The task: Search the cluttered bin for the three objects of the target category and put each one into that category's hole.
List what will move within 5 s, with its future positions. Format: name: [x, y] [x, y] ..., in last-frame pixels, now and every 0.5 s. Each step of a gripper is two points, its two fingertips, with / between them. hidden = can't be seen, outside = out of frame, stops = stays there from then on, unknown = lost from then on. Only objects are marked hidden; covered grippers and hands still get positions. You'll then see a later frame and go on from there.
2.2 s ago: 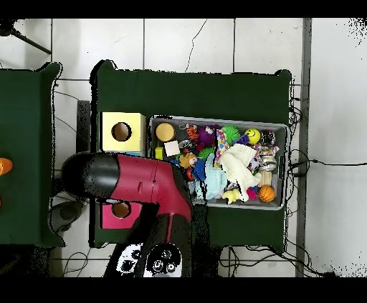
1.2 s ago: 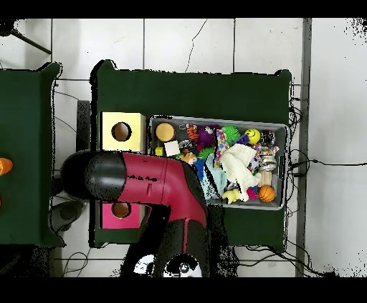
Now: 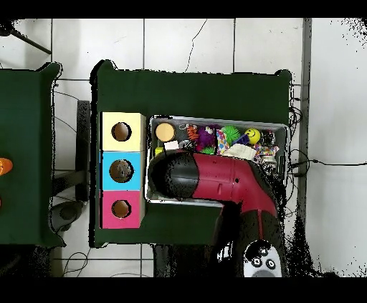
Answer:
gripper: [185, 159]/[198, 160] [167, 159]/[180, 159] [165, 165]/[177, 165] [174, 171]/[185, 171] [168, 171]/[179, 170] [142, 171]/[154, 169] [151, 170]/[162, 168] [158, 171]/[169, 170] [153, 173]/[164, 172] [150, 176]/[161, 174] [150, 176]/[161, 174]

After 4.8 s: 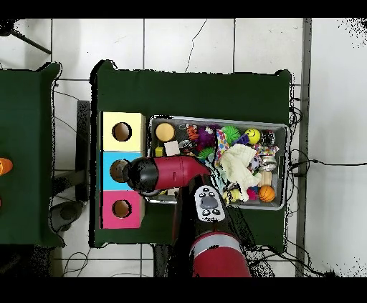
gripper: [150, 176]/[161, 174] [151, 175]/[162, 174] [158, 171]/[169, 170] [160, 170]/[171, 169] [152, 174]/[163, 173] [152, 173]/[162, 172] [152, 173]/[163, 172] [153, 172]/[164, 171] [163, 168]/[174, 167] [168, 161]/[179, 161] [161, 159]/[172, 158]

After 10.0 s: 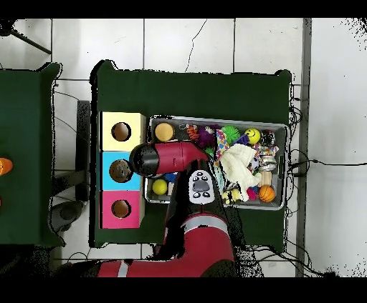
gripper: [158, 157]/[168, 156] [158, 157]/[168, 156] [168, 157]/[168, 157] [173, 160]/[173, 160] [173, 168]/[173, 168] [177, 177]/[178, 177] [175, 173]/[186, 173] [177, 176]/[188, 176] [168, 186]/[179, 186] [159, 197]/[170, 197] [160, 196]/[171, 196]

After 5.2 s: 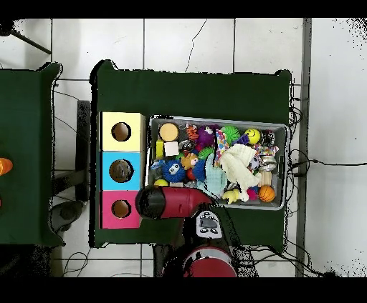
gripper: [160, 196]/[171, 196] [156, 195]/[167, 195] [155, 196]/[166, 196] [155, 191]/[166, 191] [155, 184]/[166, 184] [155, 178]/[166, 178] [155, 174]/[166, 174] [153, 171]/[165, 171] [153, 171]/[164, 171] [155, 166]/[165, 165] [157, 160]/[168, 160]

